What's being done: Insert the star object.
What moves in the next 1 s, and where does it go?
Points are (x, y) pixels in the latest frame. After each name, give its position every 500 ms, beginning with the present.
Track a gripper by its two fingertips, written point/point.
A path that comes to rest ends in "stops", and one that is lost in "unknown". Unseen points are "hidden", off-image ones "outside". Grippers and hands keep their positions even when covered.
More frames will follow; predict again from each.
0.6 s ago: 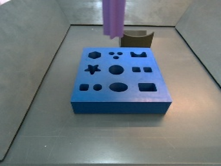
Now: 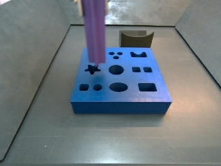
purple star peg: (95, 30) (89, 41) (88, 51)
robot gripper: (82, 16)/(106, 15) (77, 32)/(99, 28) (77, 48)/(97, 44)

